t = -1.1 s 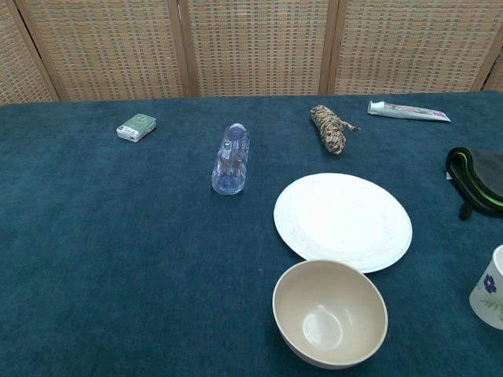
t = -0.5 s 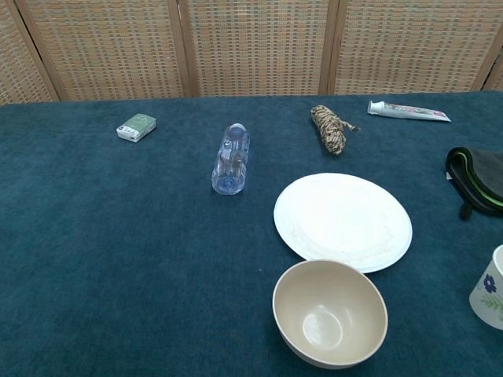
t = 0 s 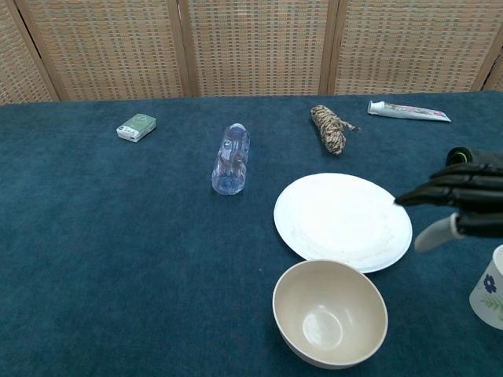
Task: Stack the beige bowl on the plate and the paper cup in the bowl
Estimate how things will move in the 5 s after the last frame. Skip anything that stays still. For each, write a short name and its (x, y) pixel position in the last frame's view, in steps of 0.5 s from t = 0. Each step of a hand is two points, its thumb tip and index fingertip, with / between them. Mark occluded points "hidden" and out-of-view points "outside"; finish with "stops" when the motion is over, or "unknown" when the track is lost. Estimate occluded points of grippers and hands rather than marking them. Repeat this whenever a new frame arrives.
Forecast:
beige bowl: (330, 314) (330, 314) (323, 314) (298, 292) (325, 175) (330, 183) (329, 192) (347, 200) (362, 201) (359, 201) (356, 201)
five-fingered robot hand: (501, 302)/(417, 248) (448, 353)/(359, 311) (377, 341)/(343, 328) (351, 289)/(340, 291) (368, 177)/(357, 174) (364, 185)/(354, 181) (360, 192)/(351, 188) (401, 204)/(340, 147) (466, 208)/(429, 163) (501, 224)/(500, 198) outside

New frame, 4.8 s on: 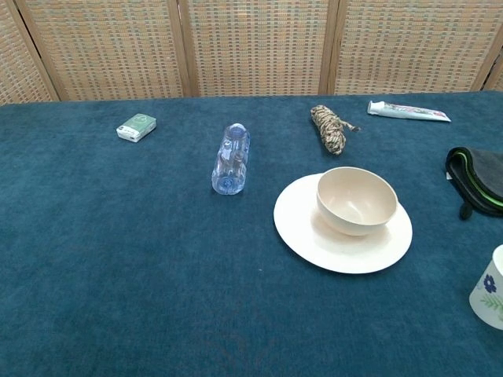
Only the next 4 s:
floral paper cup: (498, 288) (498, 288) (489, 285) (458, 232) (389, 153) (355, 161) (354, 178) (350, 191) (355, 191)
five-fingered robot hand: outside outside outside (484, 224)/(480, 219) (420, 140)/(411, 138) (376, 150)/(368, 146) (372, 169)/(365, 165) (388, 199)/(354, 170) (414, 202)/(375, 167)

